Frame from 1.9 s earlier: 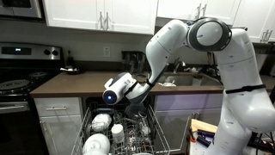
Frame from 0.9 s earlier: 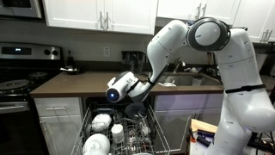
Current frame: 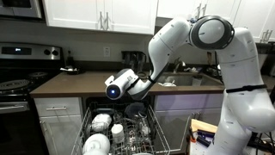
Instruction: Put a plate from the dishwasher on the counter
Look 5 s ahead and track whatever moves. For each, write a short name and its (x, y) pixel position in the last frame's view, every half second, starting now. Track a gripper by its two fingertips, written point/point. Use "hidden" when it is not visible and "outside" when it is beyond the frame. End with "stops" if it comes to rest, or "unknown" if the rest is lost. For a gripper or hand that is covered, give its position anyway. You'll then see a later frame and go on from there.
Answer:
gripper: (122, 82)/(121, 92) (120, 82)/(120, 93) (116, 81)/(116, 92) (111, 81)/(111, 93) (106, 82)/(105, 95) (103, 85)/(102, 98) (101, 88)/(100, 102) (102, 88)/(101, 101) (93, 96)/(92, 111) (95, 99)/(93, 114) (104, 105)/(101, 119)

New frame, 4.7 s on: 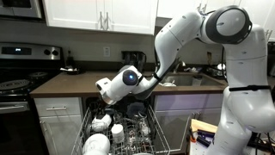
gripper: (98, 101)/(95, 115) (107, 106)/(104, 119) (116, 103)/(113, 117) (119, 99)/(116, 112) (123, 97)/(119, 109) (125, 94)/(121, 107) (124, 97)/(118, 107) (127, 103)/(119, 111) (128, 103)/(120, 109) (132, 99)/(123, 105) (131, 96)/(124, 103)

